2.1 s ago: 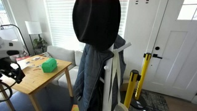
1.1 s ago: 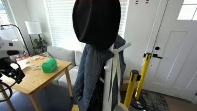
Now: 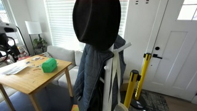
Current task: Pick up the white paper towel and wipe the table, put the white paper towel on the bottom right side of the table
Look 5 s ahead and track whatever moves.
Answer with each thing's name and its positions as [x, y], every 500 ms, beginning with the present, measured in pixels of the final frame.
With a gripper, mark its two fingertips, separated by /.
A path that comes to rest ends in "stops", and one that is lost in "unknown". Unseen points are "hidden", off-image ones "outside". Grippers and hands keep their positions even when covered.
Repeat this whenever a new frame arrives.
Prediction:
gripper: [17, 60]/[2, 58] [30, 57]/[20, 53] [35, 56]/[28, 52] [35, 55]/[28, 51] [17, 56]/[7, 53] [3, 56]/outside [4, 56]/outside [7, 60]/outside [16, 63]/[4, 65] [19, 66]/[7, 67] [22, 67]/[11, 68]

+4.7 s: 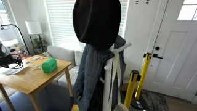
white paper towel: [14, 70] [14, 70] [15, 70] [16, 69] [17, 66] [24, 61] [33, 60] [37, 61] [40, 62] [42, 64] [42, 64]
gripper: [20, 66]/[9, 67] [22, 68]/[12, 69] [21, 69]/[12, 71] [20, 69]/[15, 70] [17, 67]/[16, 67] [20, 60]/[20, 60] [36, 59]/[36, 59] [37, 59]/[37, 59] [43, 62]/[43, 62] [44, 65]/[44, 65] [44, 65]/[44, 65]

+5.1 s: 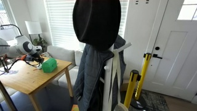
gripper: [43, 65]/[43, 65] [45, 62]/[45, 62] [41, 63]/[41, 63] [42, 64]/[42, 64] [42, 62]/[42, 62] [39, 64]/[39, 64] [41, 63]/[40, 63] [38, 63]/[38, 63] [42, 63]/[41, 63] stops

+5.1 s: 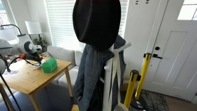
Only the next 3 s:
white paper towel: [40, 63] [36, 63] [27, 68] [23, 74] [28, 76] [31, 77] [32, 77]
gripper: [41, 64]/[41, 64] [37, 62]/[37, 62] [28, 67]/[28, 67] [23, 74]/[23, 74] [31, 75]/[31, 75] [32, 76]/[32, 74] [27, 72]/[24, 68]

